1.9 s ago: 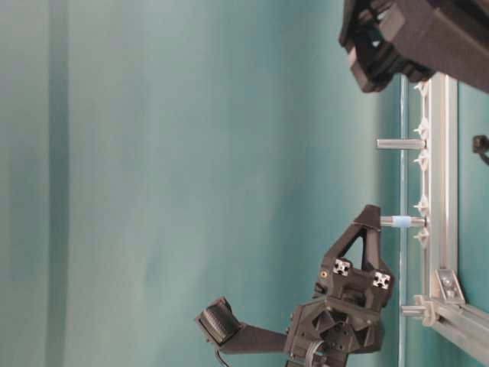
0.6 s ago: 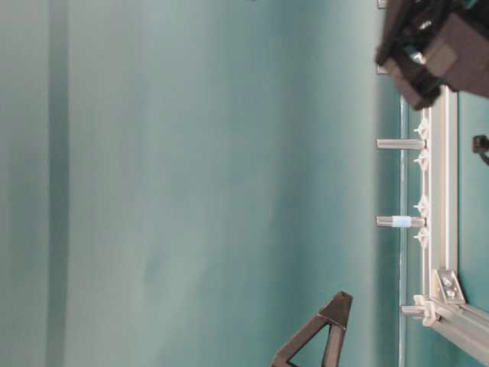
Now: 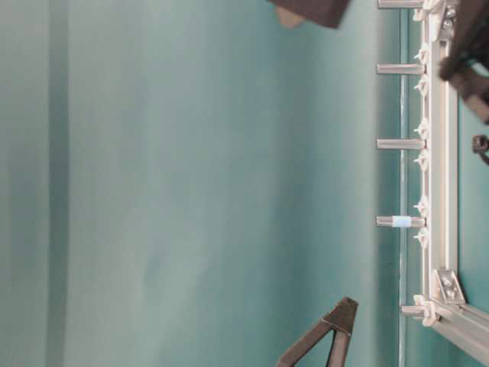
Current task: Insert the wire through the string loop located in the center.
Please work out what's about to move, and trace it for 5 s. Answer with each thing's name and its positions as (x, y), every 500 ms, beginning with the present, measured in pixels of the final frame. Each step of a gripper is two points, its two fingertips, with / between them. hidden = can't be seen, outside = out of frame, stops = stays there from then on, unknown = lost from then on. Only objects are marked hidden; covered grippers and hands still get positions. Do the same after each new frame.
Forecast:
left gripper: (353, 300)/(350, 299) (356, 302)/(353, 300) (358, 302)/(355, 300) (359, 302)/(356, 300) (360, 303)/(357, 301) (360, 303)/(357, 301) (361, 304)/(358, 302) stops

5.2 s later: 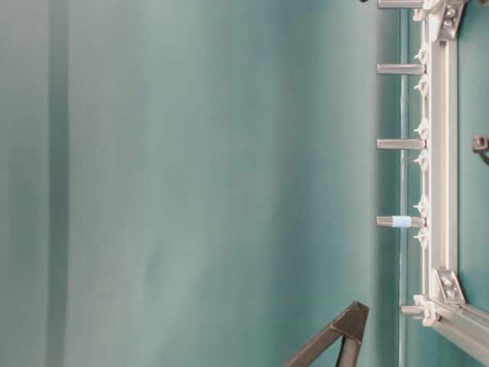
left gripper: (364, 305)/(361, 303) (364, 305)/(361, 303) (366, 307)/(363, 304) (368, 307)/(364, 304) (369, 307)/(364, 304) (374, 311)/(368, 307) (386, 319)/(376, 314) (398, 323)/(382, 315) (412, 298)/(391, 288) (464, 254)/(435, 245) (474, 237)/(456, 225)
right gripper: outside outside (487, 76)/(487, 76) (487, 125)/(487, 125) (487, 131)/(487, 131) stops

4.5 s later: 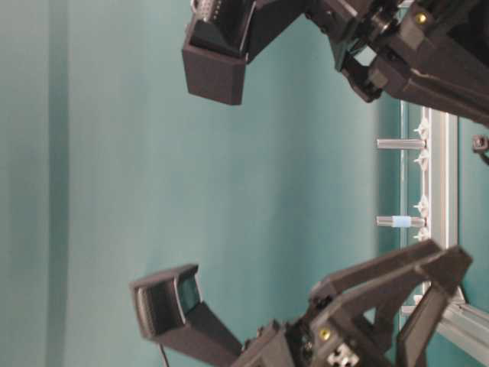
left gripper: (465, 253)/(436, 245) (474, 237)/(456, 225) (483, 220)/(476, 205) (487, 213)/(487, 197) (487, 221)/(487, 208) (487, 229)/(487, 219) (487, 226)/(487, 218) (487, 223)/(487, 217) (487, 247)/(487, 242) (487, 279)/(487, 273) (487, 310)/(487, 304)
right gripper: (487, 131)/(487, 131) (487, 134)/(487, 134) (487, 137)/(487, 137) (487, 141)/(487, 141) (487, 144)/(487, 144) (487, 148)/(487, 148) (487, 145)/(487, 142) (487, 140)/(487, 133) stops

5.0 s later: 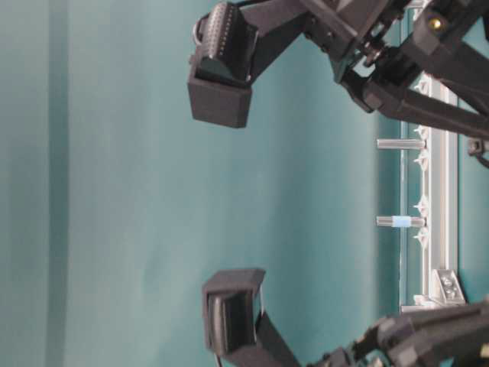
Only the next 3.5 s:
right gripper: (487, 139)/(487, 134) (487, 138)/(487, 133) (487, 137)/(487, 132) (487, 136)/(487, 131) (487, 136)/(487, 131) (482, 128)/(487, 120) (472, 118)/(487, 106) (463, 108)/(487, 92)

